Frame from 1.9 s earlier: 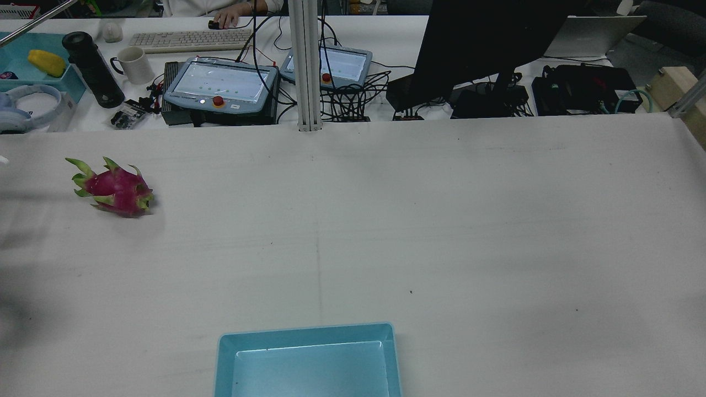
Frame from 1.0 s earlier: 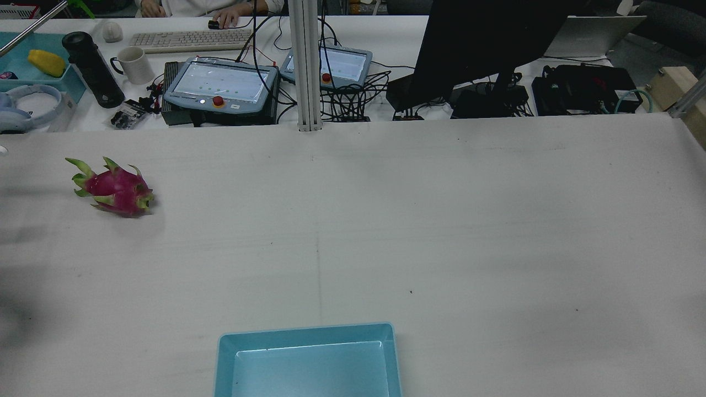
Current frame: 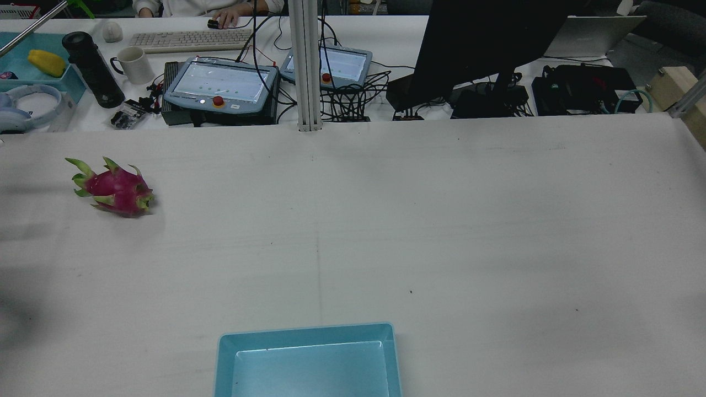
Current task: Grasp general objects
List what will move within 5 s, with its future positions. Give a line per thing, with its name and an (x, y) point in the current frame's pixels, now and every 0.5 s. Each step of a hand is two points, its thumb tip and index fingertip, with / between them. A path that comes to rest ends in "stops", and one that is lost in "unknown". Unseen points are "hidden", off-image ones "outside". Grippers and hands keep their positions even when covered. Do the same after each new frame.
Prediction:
white five-fingered robot hand: outside outside outside (27, 157)/(11, 57) (53, 185)/(64, 76) (83, 203)/(98, 105) (112, 221)/(133, 135) (118, 227)/(139, 147) (114, 228)/(133, 153) (113, 229)/(133, 159) (116, 231)/(138, 165)

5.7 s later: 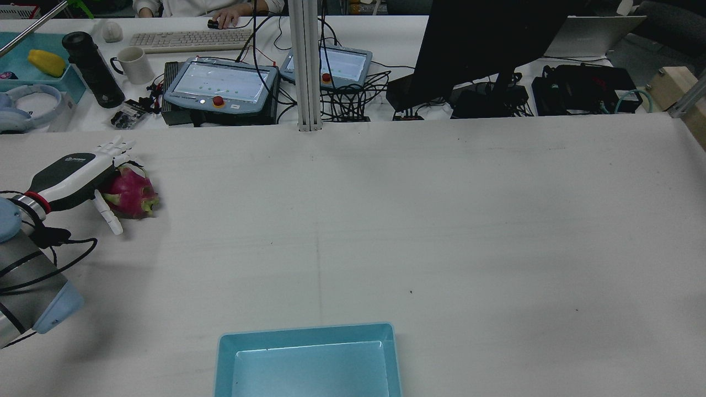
pink dragon fruit: (125, 193) (127, 194) (125, 195) (121, 180) (121, 174) (101, 124) (116, 156) (172, 238) (214, 302) (235, 346) (258, 372)
white five-fingered robot hand: (120, 233)/(145, 174) (123, 235)/(147, 175) (127, 231)/(144, 179) (134, 209)/(130, 160) (134, 202)/(132, 154) (101, 160)/(117, 100) (92, 197)/(150, 138) (130, 286)/(205, 216) (158, 358)/(252, 275) (175, 396)/(277, 319) (201, 396)/(298, 348)

